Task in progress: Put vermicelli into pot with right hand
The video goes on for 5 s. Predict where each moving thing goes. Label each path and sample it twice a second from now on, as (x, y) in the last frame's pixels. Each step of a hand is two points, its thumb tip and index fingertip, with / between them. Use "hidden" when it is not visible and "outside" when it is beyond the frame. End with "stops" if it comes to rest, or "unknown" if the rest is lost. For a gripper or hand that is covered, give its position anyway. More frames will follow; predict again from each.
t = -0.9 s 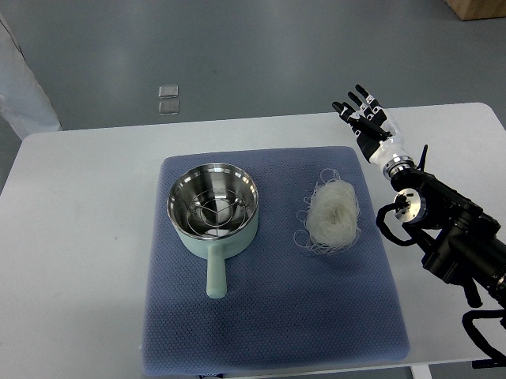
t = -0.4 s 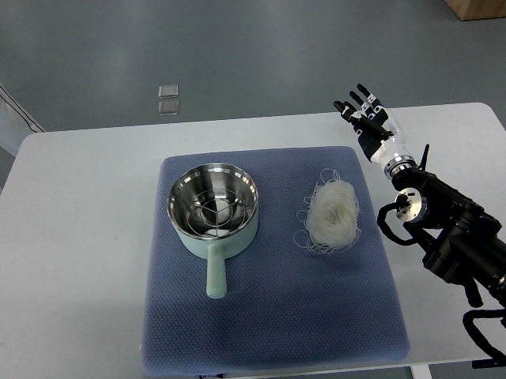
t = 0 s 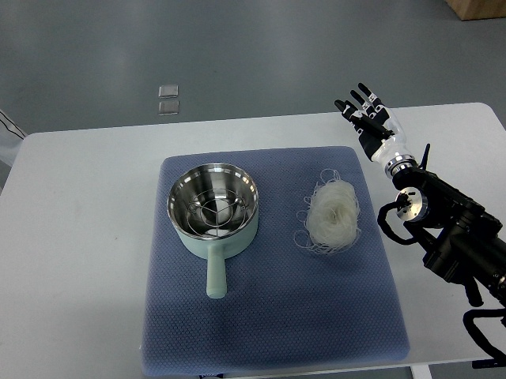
white vermicelli bundle: (332, 215) (332, 215) (332, 215) (332, 215) (332, 215) (333, 215) (336, 221) (330, 210) (324, 198) (313, 174) (244, 150)
right robot hand: (349, 116)/(360, 84) (351, 115)/(362, 82) (351, 103)/(362, 64) (328, 112)/(327, 57) (331, 169)/(283, 124) (344, 208)/(288, 183) (357, 232)/(300, 206) (347, 216)/(301, 194) (336, 200)/(302, 181) (322, 173)/(297, 156) (255, 148)/(226, 131)

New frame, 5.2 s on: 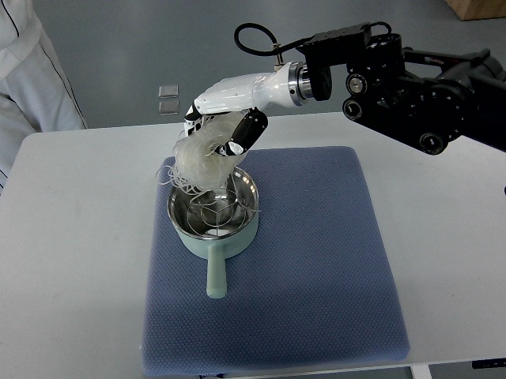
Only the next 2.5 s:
white vermicelli bundle: (206, 154) (203, 192) (207, 208) stops
right robot hand: (217, 151)/(187, 133) (213, 187)/(183, 168) (220, 192)/(174, 161) (213, 159)/(175, 102) (254, 112)/(259, 58) (330, 108)/(341, 72)

